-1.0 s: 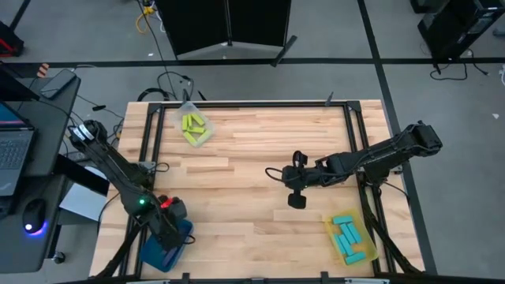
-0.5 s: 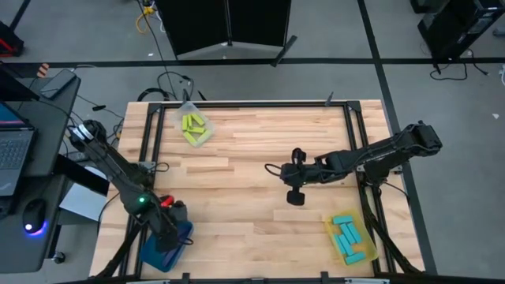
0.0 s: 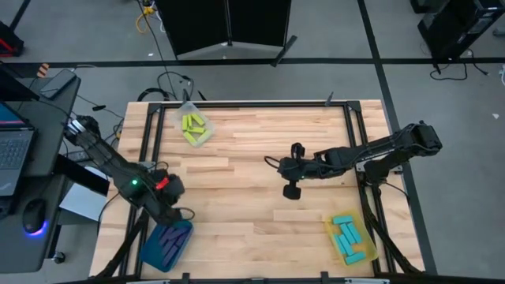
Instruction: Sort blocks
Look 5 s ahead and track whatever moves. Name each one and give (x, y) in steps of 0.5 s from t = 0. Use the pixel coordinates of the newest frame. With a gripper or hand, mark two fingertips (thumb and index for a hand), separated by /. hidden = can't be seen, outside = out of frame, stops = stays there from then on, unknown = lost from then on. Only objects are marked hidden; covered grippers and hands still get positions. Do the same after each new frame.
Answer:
robot's left gripper: (179, 199)/(179, 199) (198, 185)/(198, 185) (211, 172)/(211, 172) (217, 161)/(217, 161) (214, 152)/(214, 152) (214, 149)/(214, 149) (206, 150)/(206, 150) (198, 149)/(198, 149) (195, 147)/(195, 147) stops
robot's right gripper: (278, 173)/(278, 172) (279, 159)/(279, 159) (277, 151)/(277, 150) (272, 149)/(272, 149) (279, 148)/(279, 148) (297, 146)/(297, 146) (306, 147)/(306, 147) (316, 147)/(316, 147) (318, 142)/(318, 142) (318, 137)/(318, 136) (319, 138)/(319, 138)

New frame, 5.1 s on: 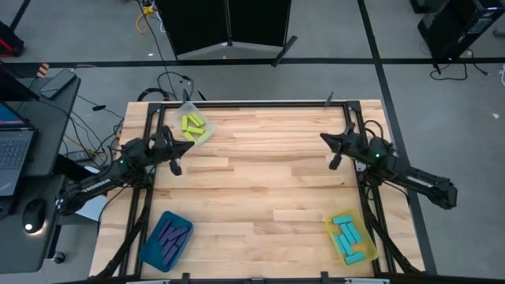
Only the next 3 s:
human hand: outside outside outside outside outside (1, 261)/(6, 254) (17, 217)/(26, 212)

